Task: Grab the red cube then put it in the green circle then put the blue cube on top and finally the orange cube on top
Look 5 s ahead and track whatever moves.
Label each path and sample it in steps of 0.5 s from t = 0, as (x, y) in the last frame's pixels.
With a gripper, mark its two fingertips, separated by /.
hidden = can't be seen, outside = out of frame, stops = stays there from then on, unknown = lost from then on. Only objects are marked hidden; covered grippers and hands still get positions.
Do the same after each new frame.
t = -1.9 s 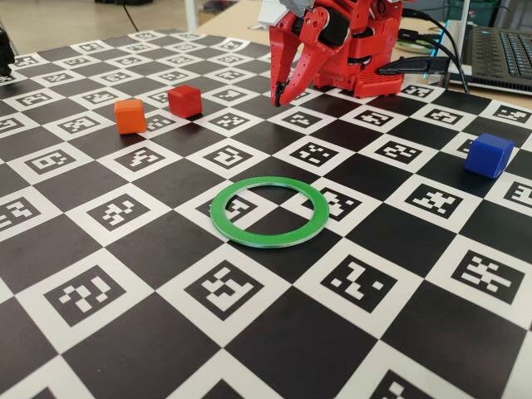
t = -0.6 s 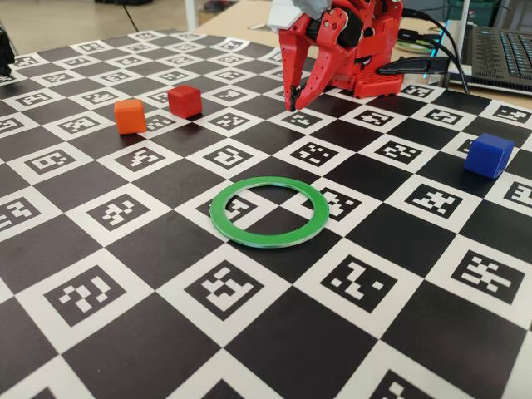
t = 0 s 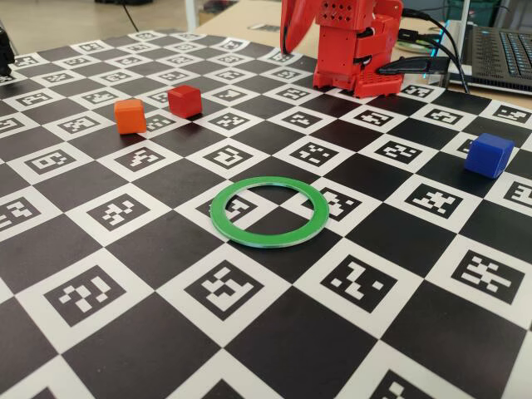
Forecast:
red cube: (185, 101) (185, 101) (185, 101) (185, 101) (185, 101) (187, 101) (194, 93) (219, 55) (243, 16) (274, 54) (300, 138)
red robot gripper: (288, 53)/(283, 53) outside (168, 29)/(220, 21) (155, 77)/(207, 67) (156, 107)/(206, 96) (166, 109)/(204, 97) (179, 102)/(208, 91) (201, 62)/(233, 53) (224, 23)/(258, 15) (253, 65)/(289, 49) (277, 156)/(314, 129)

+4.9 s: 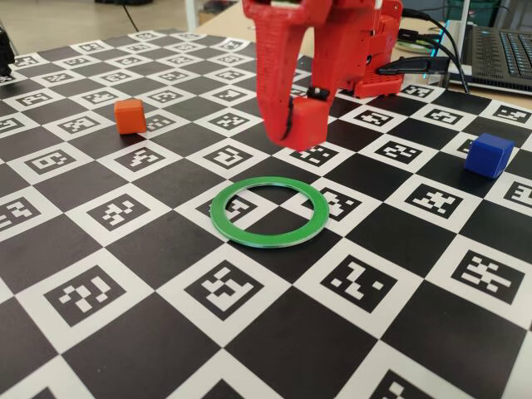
red cube: (303, 124) (290, 176) (276, 188) (270, 193) (269, 198) stops
red robot gripper: (279, 143)/(317, 115) (268, 192)/(302, 165) (256, 204)/(290, 178) (249, 210)/(284, 182) (249, 216)/(283, 188) (235, 188)/(278, 164) (211, 142)/(270, 124) (241, 83)/(298, 67) (348, 46)/(392, 34) (455, 59)/(488, 51) (479, 104)/(508, 93)

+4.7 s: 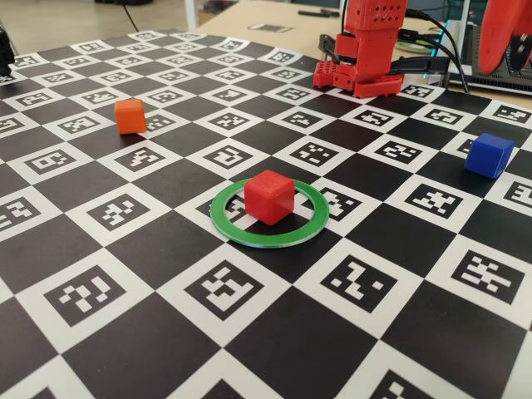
blue cube: (489, 155) (489, 155) (489, 155) (489, 155) (489, 155) (489, 155) (488, 156) (467, 151) (412, 119) (355, 83) (281, 103)
red robot gripper: (486, 72)/(517, 66) (475, 126)/(502, 111) (460, 165)/(489, 143) (459, 173)/(491, 150) (461, 178)/(493, 155) (469, 179)/(495, 155) (479, 178)/(496, 155) (465, 172)/(476, 149) (409, 140)/(422, 116) (349, 106)/(369, 79) (261, 124)/(298, 100)

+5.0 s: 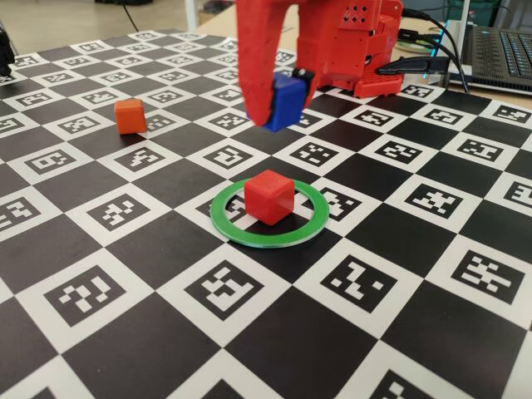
blue cube: (281, 103) (268, 137) (266, 155) (273, 159) (275, 160) (272, 161) stops
red robot gripper: (261, 124)/(298, 100) (247, 159)/(287, 135) (246, 178)/(287, 154) (254, 182)/(295, 157) (255, 184)/(296, 158) (241, 186)/(295, 158) (210, 186)/(299, 157) (181, 62)/(272, 65) (133, 13)/(214, 21) (98, 51)/(173, 46) (88, 104)/(161, 90)

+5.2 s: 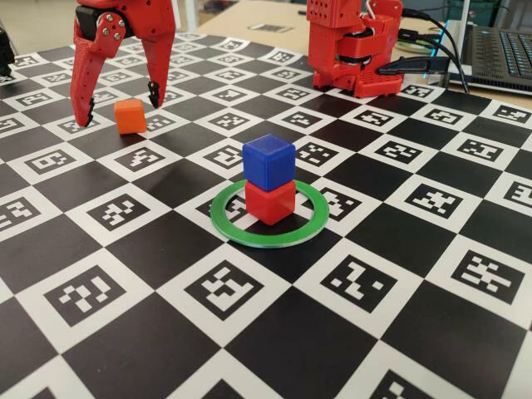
orange cube: (130, 116) (130, 116) (130, 116) (130, 116) (130, 116) (134, 113) (118, 27) (223, 12) (284, 69) (279, 97) (276, 116)
red robot gripper: (84, 126)/(156, 107) (75, 127)/(152, 113) (70, 125)/(151, 116) (70, 122)/(152, 118) (82, 125)/(154, 121) (111, 124)/(155, 118) (94, 37)/(141, 37) (193, 25)/(248, 17) (259, 88)/(303, 65) (254, 117)/(297, 92) (251, 137)/(294, 111)

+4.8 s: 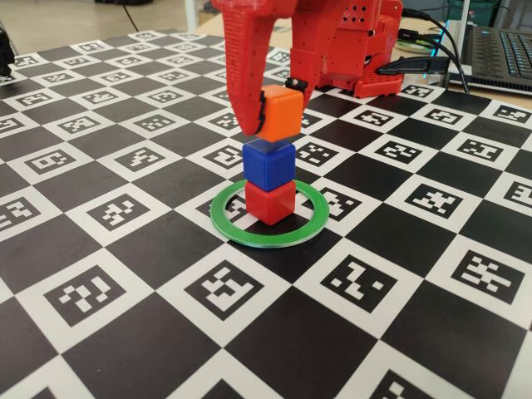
orange cube: (276, 113) (275, 121) (272, 121) (270, 121) (268, 122) stops
red robot gripper: (251, 134)/(294, 108) (251, 141)/(294, 116) (247, 141)/(291, 115) (244, 141)/(290, 115) (243, 142)/(289, 115) (228, 145)/(291, 116) (210, 145)/(293, 116) outside (237, 19)/(233, 20) (254, 62)/(249, 64) (278, 101)/(272, 101)

